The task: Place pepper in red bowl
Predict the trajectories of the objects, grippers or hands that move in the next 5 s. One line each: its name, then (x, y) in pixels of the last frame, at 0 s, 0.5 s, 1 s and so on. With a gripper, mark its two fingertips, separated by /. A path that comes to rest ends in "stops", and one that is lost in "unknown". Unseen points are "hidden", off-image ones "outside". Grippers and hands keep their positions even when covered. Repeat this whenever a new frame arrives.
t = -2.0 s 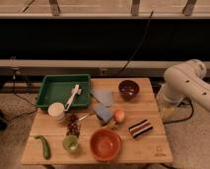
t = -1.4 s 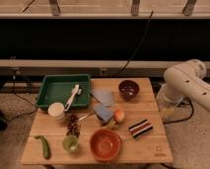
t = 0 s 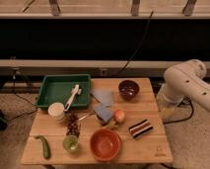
robot's right gripper: (161, 120)/(156, 101) (161, 120)/(156, 101) (156, 123)/(149, 103) (134, 125)/(126, 106) (109, 127)/(98, 109) (90, 129)/(75, 115) (78, 130)/(60, 119) (76, 134)/(57, 123) (75, 134)/(57, 123) (72, 132)/(53, 124) (67, 129)/(48, 124)

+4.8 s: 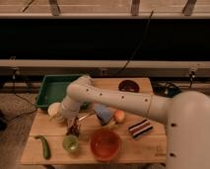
green pepper: (45, 147) (45, 147) (45, 147) (45, 147) (45, 147) (45, 147) (45, 147) (45, 147) (46, 147) (48, 146) (49, 144)
robot's right gripper: (69, 129)/(50, 123) (64, 131)/(44, 128) (60, 135)/(40, 133) (57, 137)/(36, 137) (54, 139)/(33, 141) (54, 140)/(33, 144) (55, 142)/(34, 145) (53, 144)/(39, 147) (48, 145)/(46, 145) (48, 144)/(47, 144) (49, 142)/(48, 142)

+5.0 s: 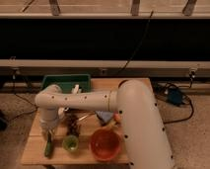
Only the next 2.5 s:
green pepper: (49, 144) (52, 139) (58, 134) (66, 131) (82, 134) (93, 138)
robot's right gripper: (49, 142)/(48, 142) (54, 138)/(52, 138) (55, 132)/(53, 132) (67, 128)/(66, 128) (84, 131)/(82, 131) (99, 137)/(92, 135)

